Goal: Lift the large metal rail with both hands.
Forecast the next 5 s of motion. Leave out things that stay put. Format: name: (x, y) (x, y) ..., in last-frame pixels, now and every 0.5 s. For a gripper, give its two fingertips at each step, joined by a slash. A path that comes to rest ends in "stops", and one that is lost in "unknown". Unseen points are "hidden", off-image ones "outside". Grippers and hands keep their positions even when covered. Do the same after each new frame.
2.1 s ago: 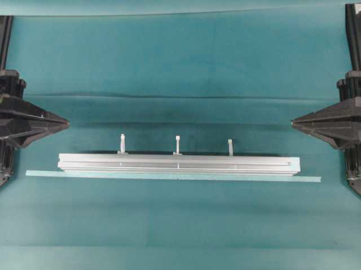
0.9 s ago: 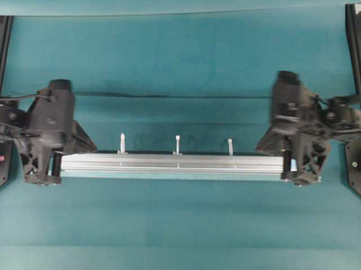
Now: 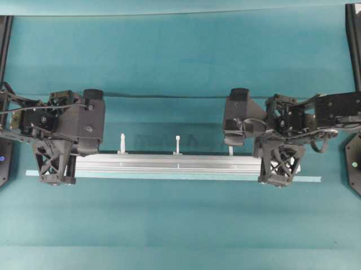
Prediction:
large aluminium rail: (179, 164) (179, 164) (179, 164) (179, 164) (179, 164) (179, 163) (180, 162) (181, 160) (185, 152) (188, 145) (187, 135)
left gripper: (94, 156)/(94, 148) (98, 172)/(98, 146) (108, 172)/(108, 148) (110, 173)/(110, 150) (110, 173)/(110, 151) (112, 172)/(112, 153) (113, 169)/(113, 154) (113, 166)/(113, 151) (109, 160)/(109, 143) (105, 153)/(105, 134) (95, 145)/(95, 122)
right gripper: (252, 156)/(252, 151) (248, 171)/(249, 148) (247, 174)/(248, 150) (242, 177)/(243, 152) (239, 178)/(240, 153) (238, 174)/(238, 156) (238, 171)/(238, 156) (240, 169)/(240, 153) (250, 162)/(251, 145) (260, 155)/(261, 136) (268, 147)/(269, 125)

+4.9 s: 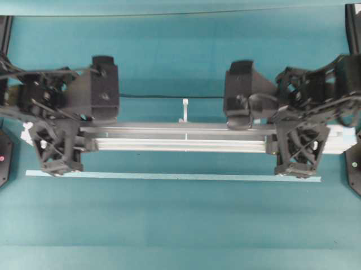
large aluminium rail: (188, 137) (186, 124) (178, 115) (178, 112) (180, 113) (179, 121) (177, 132) (175, 144) (176, 152) (177, 158) (178, 161)
left gripper: (98, 147)/(98, 125) (83, 136)/(83, 111) (67, 127)/(67, 100) (65, 124)/(65, 96) (68, 124)/(68, 96) (75, 131)/(75, 105) (86, 142)/(86, 119) (96, 152)/(96, 133) (106, 159)/(106, 143) (110, 164)/(110, 149) (113, 168)/(113, 152)
right gripper: (266, 148)/(266, 128) (278, 140)/(278, 115) (277, 134)/(278, 105) (278, 132)/(279, 103) (278, 133)/(279, 104) (270, 139)/(271, 112) (256, 147)/(257, 124) (243, 155)/(244, 136) (237, 162)/(238, 146) (234, 168)/(235, 153) (234, 171)/(235, 156)

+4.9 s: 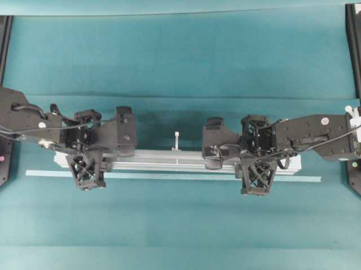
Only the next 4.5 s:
left gripper: (112, 167)/(112, 152) (114, 169)/(114, 154) (115, 171)/(115, 156) (115, 171)/(115, 155) (115, 172)/(115, 153) (113, 171)/(112, 149) (109, 169)/(107, 143) (102, 161)/(101, 131) (94, 151)/(95, 119) (90, 145)/(91, 111)
right gripper: (234, 171)/(235, 156) (235, 172)/(235, 157) (235, 173)/(236, 158) (236, 174)/(236, 157) (236, 176)/(237, 156) (237, 175)/(239, 152) (239, 174)/(240, 147) (240, 162)/(242, 131) (242, 149)/(244, 113) (243, 140)/(245, 101)

